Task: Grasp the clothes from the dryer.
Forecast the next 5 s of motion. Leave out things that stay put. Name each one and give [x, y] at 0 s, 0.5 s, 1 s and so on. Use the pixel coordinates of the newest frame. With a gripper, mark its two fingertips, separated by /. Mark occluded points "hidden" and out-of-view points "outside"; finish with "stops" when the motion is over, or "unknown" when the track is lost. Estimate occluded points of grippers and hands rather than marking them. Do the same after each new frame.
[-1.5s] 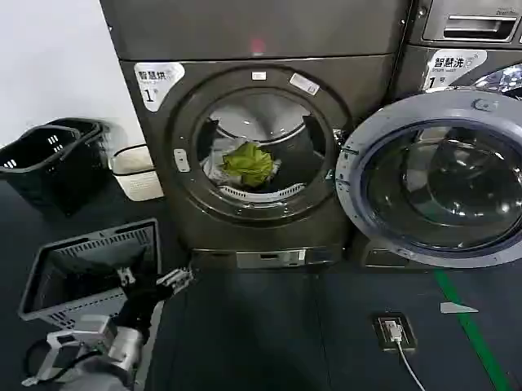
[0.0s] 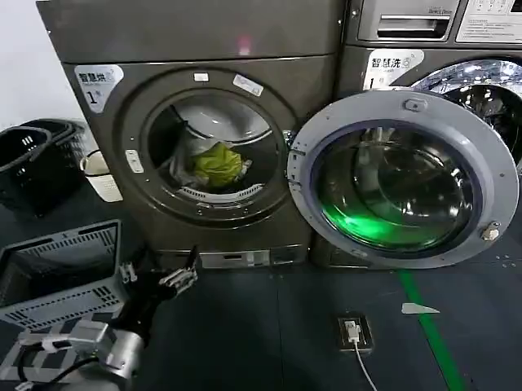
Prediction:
yellow-green garment: [217, 165] [216, 168] [215, 174] [214, 184] [212, 194] [208, 207] [205, 219] [201, 232] stops
black two-finger gripper: [148, 243]/[196, 245] [153, 239]/[200, 242] [149, 239]/[197, 243] [148, 239]/[195, 242] [148, 237]/[195, 241] [149, 236]/[196, 240] [150, 235]/[198, 239] [151, 233]/[199, 238] [156, 226]/[203, 231] [160, 218]/[206, 222] [165, 210]/[210, 214]

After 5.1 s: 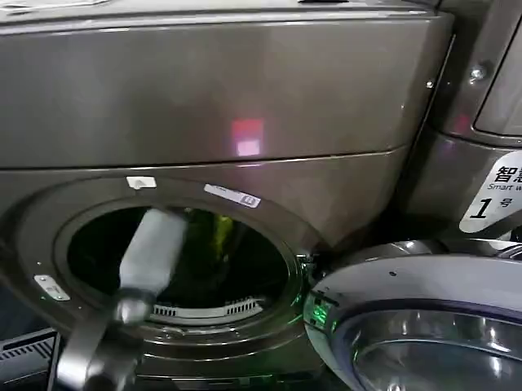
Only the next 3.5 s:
yellow-green garment: [200, 233] [200, 233] [200, 233] [202, 234] [207, 236] [212, 235] [208, 234] [203, 237]
black two-finger gripper: [166, 209]/[210, 212] [169, 217]/[210, 221] [172, 225]/[210, 230] [181, 229]/[210, 234] [197, 227]/[210, 230] [205, 219]/[214, 222] [198, 212]/[206, 214] [191, 211]/[199, 213]

